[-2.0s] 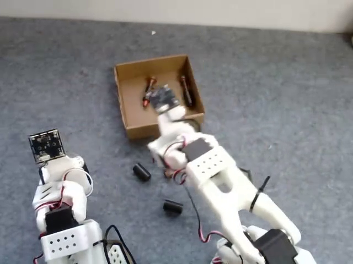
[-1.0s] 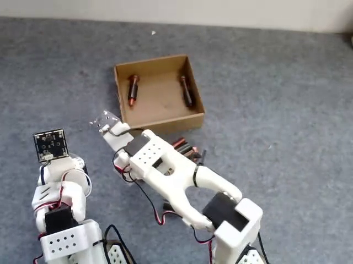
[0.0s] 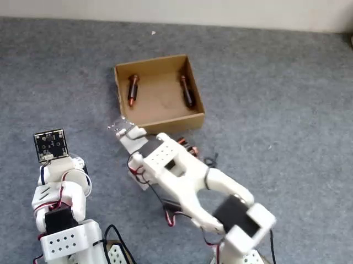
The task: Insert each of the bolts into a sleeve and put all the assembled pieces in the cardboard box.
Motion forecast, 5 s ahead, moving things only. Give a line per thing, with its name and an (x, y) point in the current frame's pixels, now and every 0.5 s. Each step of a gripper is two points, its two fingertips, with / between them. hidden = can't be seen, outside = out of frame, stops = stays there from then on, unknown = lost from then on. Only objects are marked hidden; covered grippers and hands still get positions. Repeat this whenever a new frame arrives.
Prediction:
black sleeve: hidden hidden (234, 142) (252, 136) (261, 138) stops
copper bolt: hidden hidden (181, 167) (181, 167) (181, 167) (181, 167) hidden hidden (169, 177) stops
left gripper: (67, 154)/(70, 154) (92, 154)/(96, 155) (118, 154)/(122, 156) (149, 150)/(157, 157) (169, 151)/(179, 162) (175, 151)/(184, 163) (176, 154)/(183, 163) (176, 154)/(182, 162) (169, 155)/(177, 166) (174, 148)/(182, 160) (174, 144)/(183, 156)
right gripper: (142, 174)/(151, 165) (178, 161)/(188, 156) (214, 148)/(225, 148) (245, 136)/(257, 141) (255, 136)/(266, 142) stops

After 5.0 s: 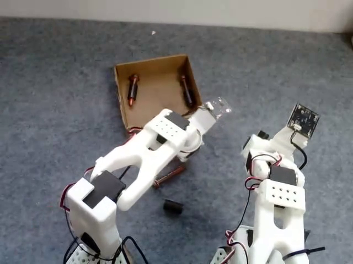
black sleeve: (261, 138) (261, 138) (260, 138) (256, 136) (253, 135) (245, 134) (220, 138) (194, 141) (179, 144) stops
copper bolt: hidden hidden hidden hidden hidden (160, 130) (162, 127) (163, 124) (166, 121) (170, 121) (172, 128)
left gripper: (174, 144)/(183, 156) (180, 147)/(187, 156) (183, 148)/(189, 154) (173, 139)/(180, 143) (163, 130)/(171, 133) (154, 122)/(164, 123) (154, 119)/(165, 119) (154, 116)/(165, 115) (156, 113)/(167, 111) (159, 113)/(171, 110) (162, 120)/(175, 118)
right gripper: (255, 136)/(266, 142) (255, 136)/(266, 142) (254, 136)/(265, 142) (250, 135)/(261, 141) (246, 134)/(258, 140) (237, 134)/(250, 139) (212, 139)/(225, 140) (188, 145)/(201, 141) (172, 148)/(186, 142) stops

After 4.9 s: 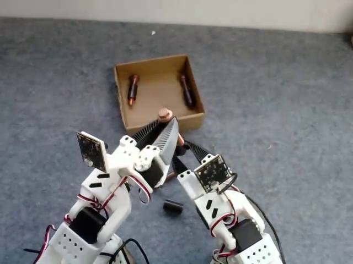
black sleeve: (180, 146) (179, 146) (183, 146) (186, 146) (199, 140) (205, 143) (196, 119) (180, 86) (170, 95) hidden hidden
copper bolt: (173, 128) (170, 129) (178, 137) (187, 145) (199, 140) (205, 143) (196, 119) (181, 86) (172, 96) (173, 99) (174, 101)
left gripper: (163, 119)/(175, 117) (160, 122)/(173, 119) (165, 129)/(180, 132) (170, 137)/(188, 144) (138, 126)/(146, 128) (116, 128)/(119, 129) (105, 132)/(108, 133) (99, 132)/(102, 133) (98, 132)/(100, 133) (89, 132)/(92, 133) (84, 133)/(87, 133)
right gripper: (173, 151)/(185, 142) (172, 151)/(185, 142) (176, 150)/(189, 141) (181, 150)/(193, 139) (192, 141)/(206, 136) (198, 143)/(212, 139) (189, 121)/(202, 117) (174, 89)/(187, 85) (166, 99)/(178, 96) (166, 127)/(179, 120) (166, 163)/(178, 154)

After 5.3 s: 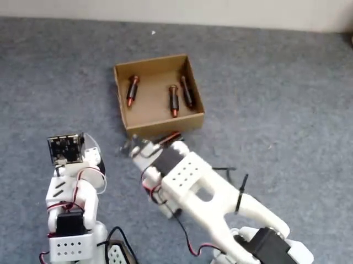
black sleeve: (173, 207) hidden hidden (198, 167) (223, 157) (233, 153) (238, 151) stops
copper bolt: hidden hidden hidden (169, 177) (169, 177) (169, 177) (169, 175) (168, 170) (166, 162) (165, 159) (165, 159)
left gripper: (82, 133)/(85, 134) (68, 132)/(72, 132) (83, 135)/(87, 135) (98, 137)/(101, 137) (128, 145)/(132, 146) (147, 160)/(154, 160) (154, 172)/(166, 173) (151, 170)/(164, 173) (148, 163)/(160, 158) (147, 161)/(159, 151) (148, 161)/(159, 151)
right gripper: (164, 194)/(175, 182) (169, 212)/(177, 201) (181, 191)/(191, 183) (192, 169)/(204, 165) (217, 160)/(229, 159) (227, 155)/(239, 156) (231, 153)/(244, 155) stops

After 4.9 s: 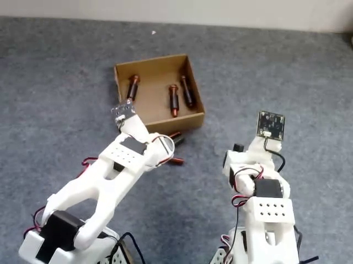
black sleeve: (238, 151) (238, 151) (238, 151) (238, 151) (233, 153) (211, 156) (193, 158) (184, 158) (177, 157) stops
copper bolt: (165, 159) (164, 159) (158, 165) (155, 164) (148, 152) (144, 137) (149, 133) (158, 136) (165, 138) (167, 140) (168, 141)
left gripper: (148, 162)/(160, 151) (147, 161)/(157, 151) (148, 158)/(156, 153) (146, 155)/(154, 151) (140, 143)/(150, 139) (135, 128)/(146, 124) (139, 124)/(150, 119) (147, 126)/(159, 122) (155, 128)/(167, 125) (156, 130)/(168, 127) (157, 131)/(170, 130)
right gripper: (231, 153)/(244, 155) (231, 153)/(244, 155) (231, 153)/(244, 155) (231, 153)/(244, 155) (226, 154)/(239, 156) (204, 158)/(217, 157) (186, 161)/(199, 157) (177, 161)/(190, 155) (170, 161)/(183, 153) stops

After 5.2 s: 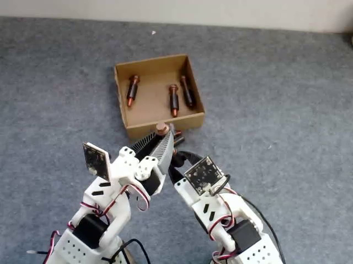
black sleeve: (178, 158) (176, 160) (192, 152) (204, 153) (203, 129) (181, 92) (171, 97) hidden hidden hidden (164, 99)
copper bolt: (169, 141) (172, 155) (191, 151) (204, 153) (203, 128) (181, 93) (171, 97) hidden hidden hidden (164, 100)
left gripper: (158, 131)/(170, 130) (161, 147)/(174, 144) (140, 146)/(150, 139) (117, 148)/(123, 145) (105, 156)/(109, 157) (104, 160)/(108, 161) (101, 160)/(105, 161) (82, 159)/(86, 160) (72, 158)/(76, 159) stops
right gripper: (170, 163)/(183, 153) (170, 164)/(181, 153) (185, 154)/(198, 147) (196, 153)/(210, 149) (197, 130)/(210, 127) (175, 97)/(188, 93) (166, 100)/(179, 96) (165, 126)/(177, 118) (167, 140)/(175, 130) (170, 145)/(173, 134) (173, 148)/(170, 137)

